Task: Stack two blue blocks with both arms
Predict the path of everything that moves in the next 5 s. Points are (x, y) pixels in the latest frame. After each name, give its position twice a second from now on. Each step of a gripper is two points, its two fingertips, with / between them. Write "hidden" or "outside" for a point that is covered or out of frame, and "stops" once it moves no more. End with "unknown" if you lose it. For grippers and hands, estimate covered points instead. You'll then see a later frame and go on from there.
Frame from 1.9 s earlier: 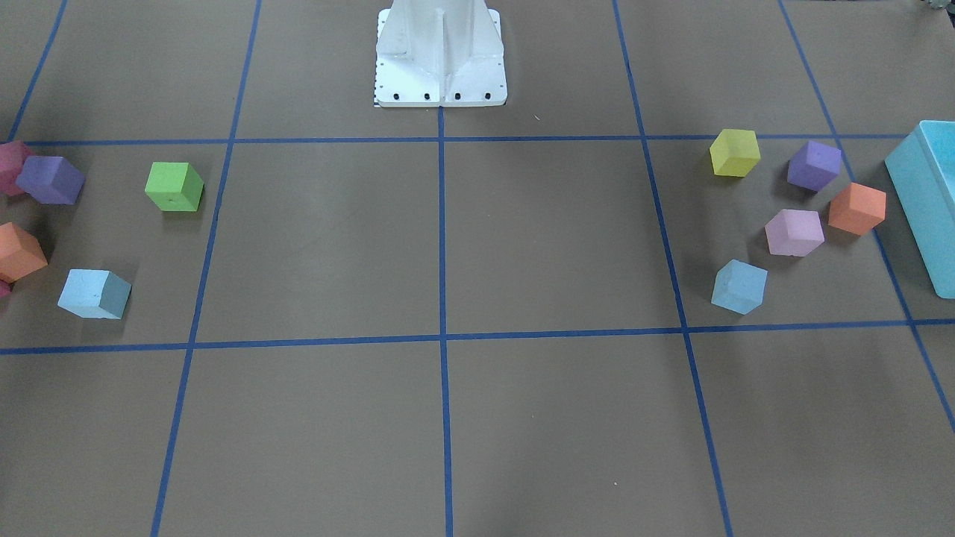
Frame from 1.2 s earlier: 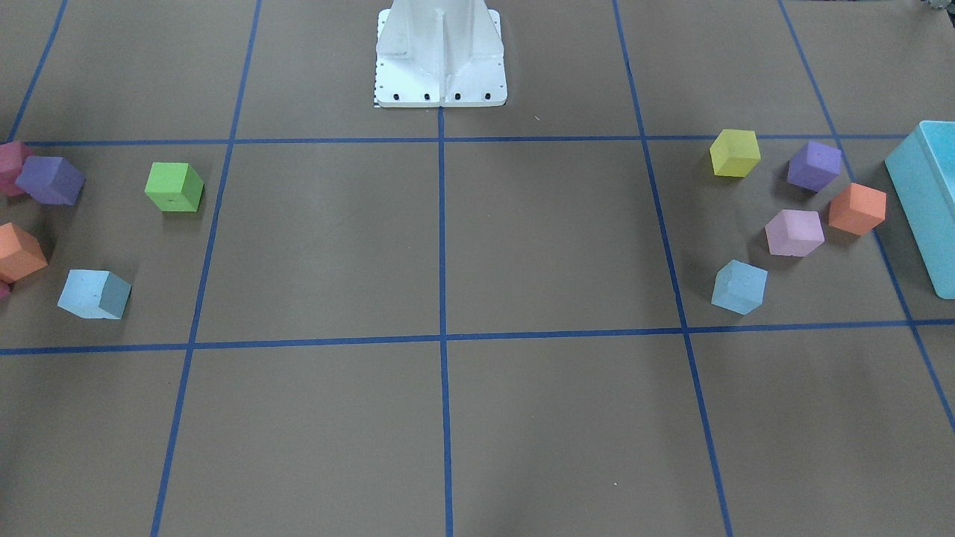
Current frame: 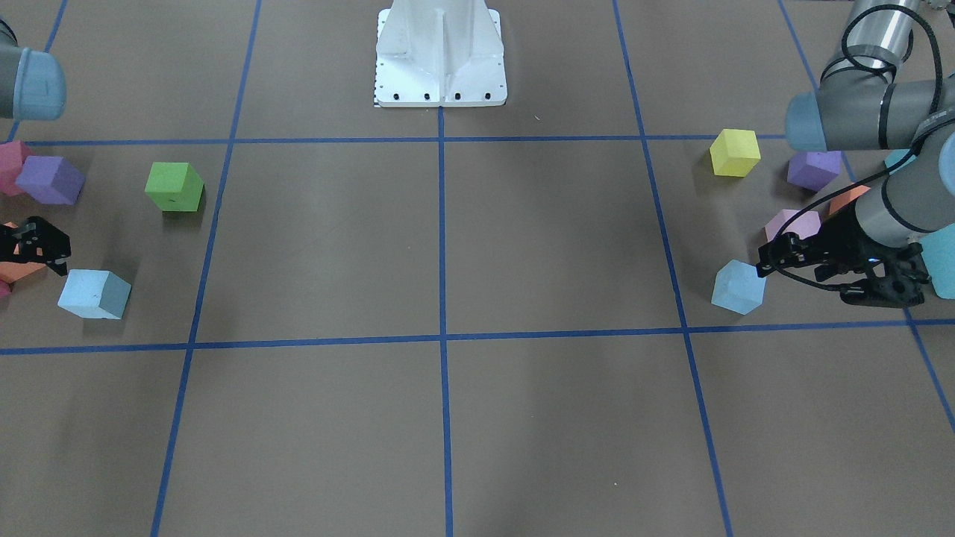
light blue block: (94, 294) (94, 294) (94, 294) (94, 294) (94, 294) (101, 297) (112, 302) (142, 304) (256, 294) (357, 285) (425, 279)
light blue block: (739, 286) (739, 286) (739, 286) (739, 286) (739, 286) (739, 286) (739, 286) (737, 286) (731, 285) (722, 283) (704, 277)
robot's left gripper: (816, 276)/(762, 271) (797, 297)/(744, 289) (781, 297)/(728, 287) (766, 289)/(715, 278) (768, 285)/(718, 275) (769, 284)/(718, 274) (769, 284)/(719, 274) (772, 287)/(720, 277) (761, 287)/(715, 278) (739, 281)/(709, 275) (721, 273)/(689, 269)
robot's right gripper: (62, 270)/outside (88, 284)/(17, 292) (95, 281)/(30, 285) (98, 278)/(34, 281) (109, 286)/(48, 288) (121, 290)/(62, 292) (121, 295)/(79, 297) (148, 305)/(109, 308) (251, 292)/(212, 290) (385, 281)/(347, 279) (446, 276)/(411, 274)

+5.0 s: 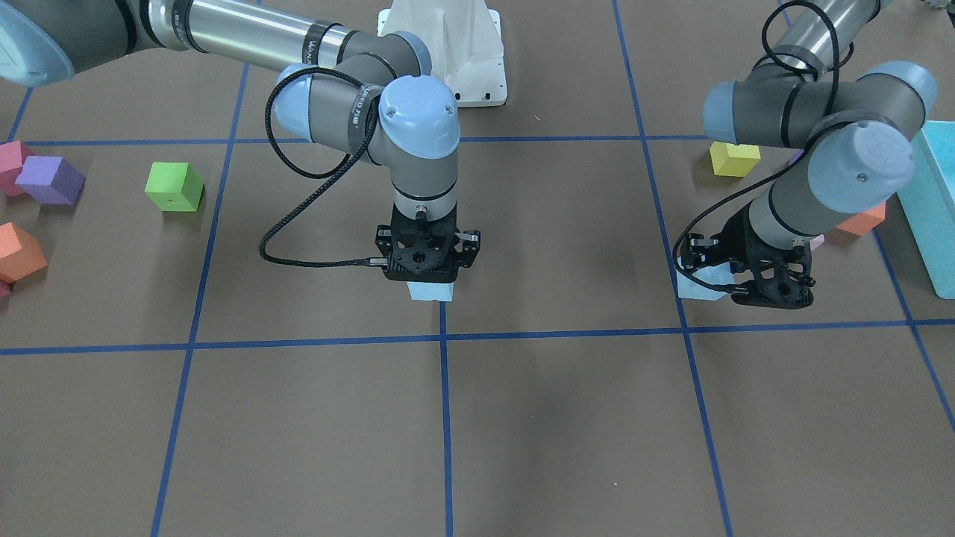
light blue block: (703, 276) (675, 279) (640, 280) (581, 276) (502, 267) (452, 261) stops
robot's left gripper: (718, 272)/(686, 269) (689, 271)/(656, 274) (668, 270)/(636, 274) (584, 269)/(550, 271) (504, 260)/(469, 260) (475, 258)/(441, 258) (469, 255)/(434, 256) (475, 255)/(420, 254) (531, 267)/(471, 265) (769, 266)/(704, 256) outside/(891, 224)
robot's right gripper: (448, 276)/(413, 274) (457, 272)/(425, 271) (470, 272)/(420, 271) (427, 304)/(365, 305) (328, 339)/(261, 346) (274, 354)/(203, 361) (270, 351)/(199, 358) (268, 349)/(197, 356) (210, 338)/(137, 343) (29, 290)/outside outside

